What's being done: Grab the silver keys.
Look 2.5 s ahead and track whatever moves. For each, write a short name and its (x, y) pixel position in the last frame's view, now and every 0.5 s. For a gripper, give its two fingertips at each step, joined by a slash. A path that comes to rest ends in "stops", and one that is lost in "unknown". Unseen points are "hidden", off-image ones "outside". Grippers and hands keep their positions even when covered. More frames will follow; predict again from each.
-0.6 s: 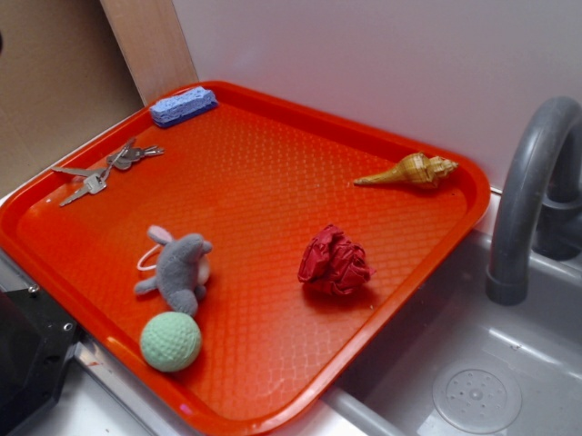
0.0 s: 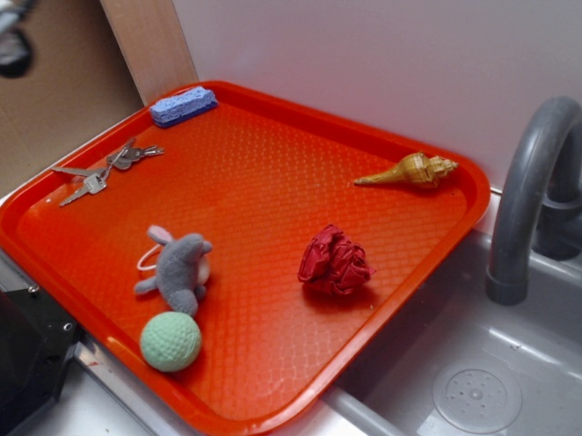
robot's right gripper: (5, 42)/(42, 58) (47, 61)/(90, 77) (47, 114)/(96, 140) (83, 125)/(127, 149) (103, 147)/(144, 169) (104, 146)/(136, 164)

